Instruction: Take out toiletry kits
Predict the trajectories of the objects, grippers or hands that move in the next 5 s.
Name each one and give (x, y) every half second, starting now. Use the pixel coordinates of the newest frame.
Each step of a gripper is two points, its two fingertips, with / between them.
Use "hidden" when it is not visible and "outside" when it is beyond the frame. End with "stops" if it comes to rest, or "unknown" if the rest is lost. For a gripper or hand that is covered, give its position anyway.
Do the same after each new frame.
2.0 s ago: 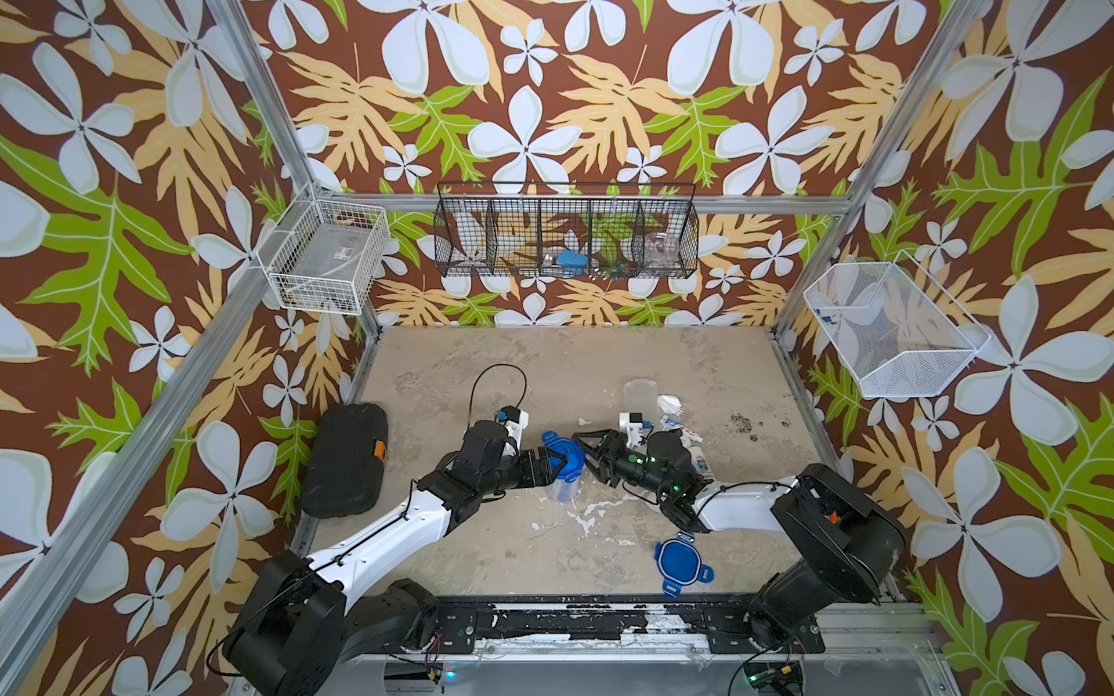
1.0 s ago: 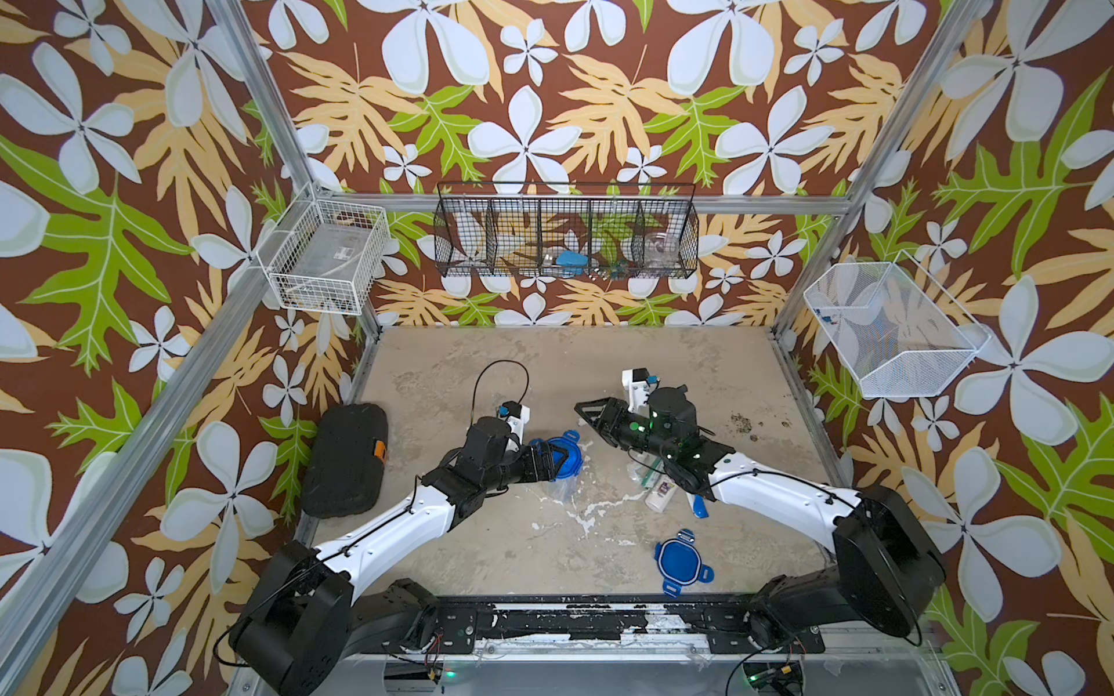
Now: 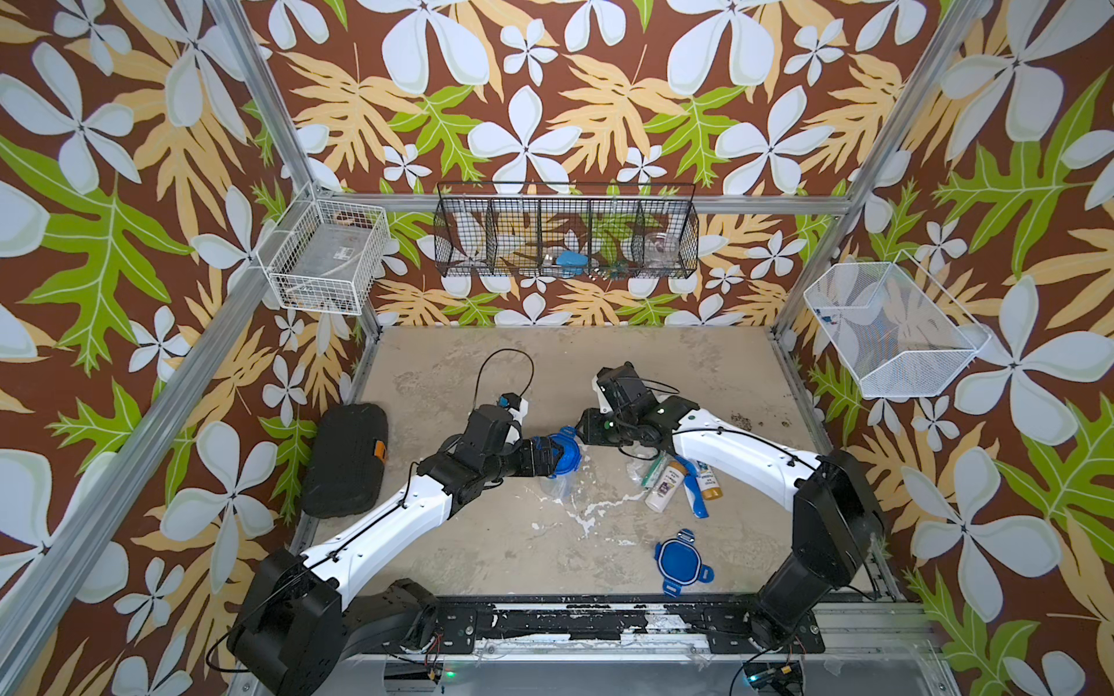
robot's right gripper: (575, 431)/(590, 432) (541, 413)/(555, 412) (576, 412)/(589, 412) (541, 414)/(553, 412) (569, 424)/(582, 423) (537, 416)/(549, 413) (577, 439)/(585, 448) (567, 432)/(569, 445) (562, 434)/(565, 448) (562, 437)/(562, 441) (568, 413)/(570, 422)

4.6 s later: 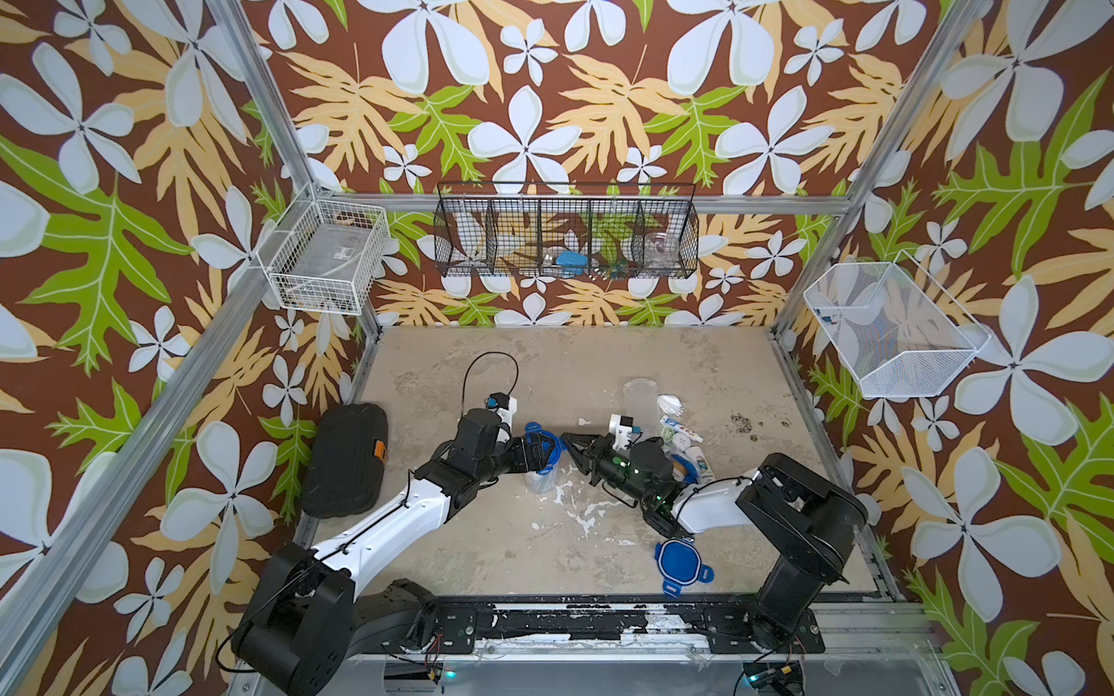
blue clip-on lid: (540, 447) (540, 449) (541, 451) (547, 453) (555, 458) (562, 470) (593, 506) (612, 528) stops
crumpled white plastic packet: hidden hidden hidden hidden hidden (548, 461) (548, 462) (545, 460) (538, 455) (522, 445) (498, 429)
robot's left gripper: (520, 448)/(553, 446) (510, 442)/(547, 436) (518, 433)/(554, 427) (534, 429)/(565, 426) (539, 437)/(566, 438) (547, 446)/(569, 449) (524, 433)/(554, 428) (504, 459)/(524, 444) (516, 474)/(533, 459) (518, 486)/(535, 471) (494, 491)/(518, 473)
robot's right gripper: (562, 436)/(562, 438) (569, 412)/(575, 421) (571, 455)/(584, 458) (576, 468)/(590, 471) (575, 464)/(593, 468) (588, 462)/(608, 468) (618, 476)/(637, 479) (580, 518)/(599, 502) (541, 484)/(563, 463) (530, 470)/(553, 451) (526, 486)/(548, 467)

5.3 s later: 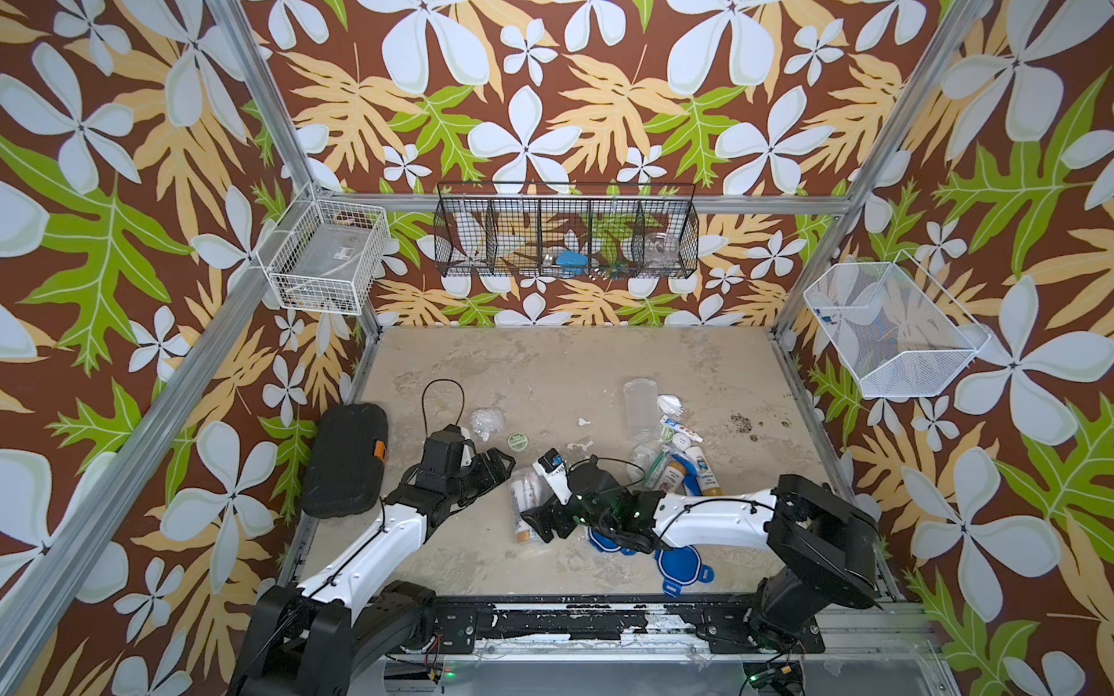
clear plastic container: (531, 503) (503, 526) (505, 524) (518, 511) (517, 510) (517, 507) (526, 504) (538, 478) (556, 448) stops
white bottle with orange cap: (526, 512) (499, 529) (501, 526) (515, 515) (515, 514) (515, 509) (513, 503) (500, 492) (490, 489) stops
small blue-white toothpaste tube: hidden (499, 525) (502, 523) (517, 513) (514, 509) (515, 507) (490, 507) (456, 506) (445, 505) stops
blue plastic comb: hidden (511, 527) (512, 524) (527, 511) (525, 510) (524, 507) (500, 499) (463, 491) (443, 492) stops
robot's left gripper: (488, 479)/(514, 461) (484, 479)/(506, 464) (480, 486)/(502, 468) (487, 493)/(505, 476) (480, 473)/(499, 457) (483, 470)/(503, 454) (484, 453)/(505, 440) (489, 459)/(509, 446) (490, 436)/(512, 423) (483, 437)/(509, 425) (446, 405)/(485, 390)
robot's right gripper: (523, 514)/(551, 486) (511, 556)/(542, 530) (493, 568)/(524, 540) (530, 548)/(565, 524) (511, 545)/(544, 520) (524, 543)/(549, 522) (532, 532)/(556, 508) (537, 520)/(562, 494) (559, 466)/(588, 456) (547, 473)/(579, 466) (594, 407)/(637, 401)

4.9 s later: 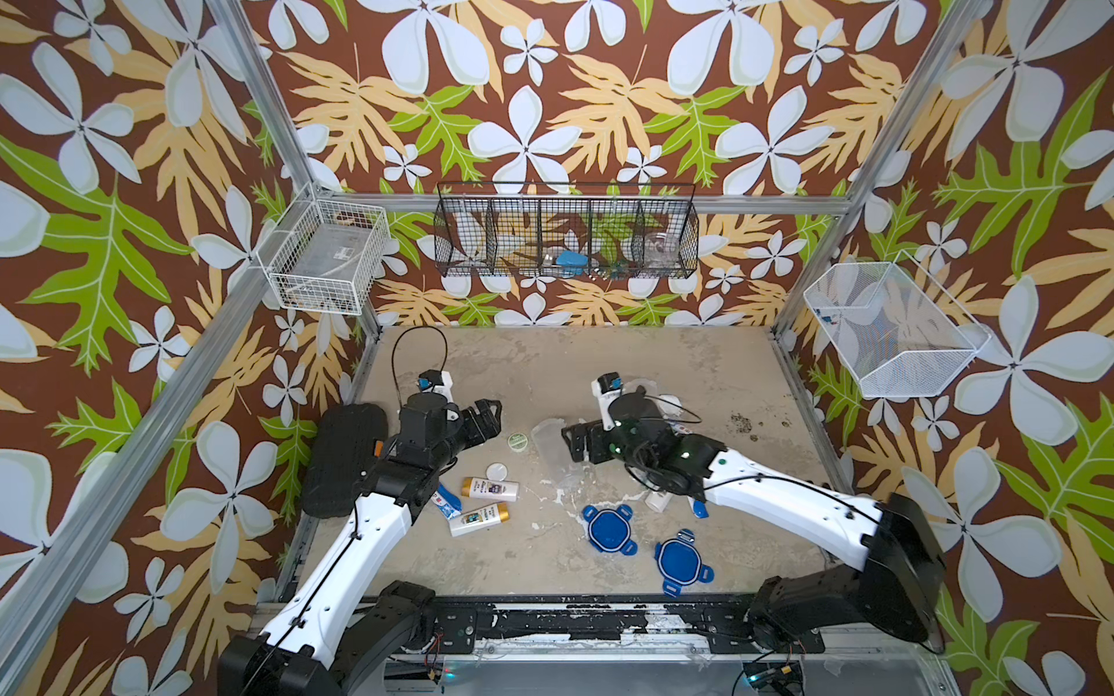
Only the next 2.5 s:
robot's left gripper: (464, 417)/(498, 403) (374, 452)/(420, 433) (372, 436)/(416, 417) (393, 430)/(437, 417) (422, 428)/(465, 425) (425, 424)/(468, 423)
robot's right gripper: (565, 430)/(605, 420) (696, 419)/(747, 426) (749, 439)/(797, 456) (721, 423)/(767, 431) stops

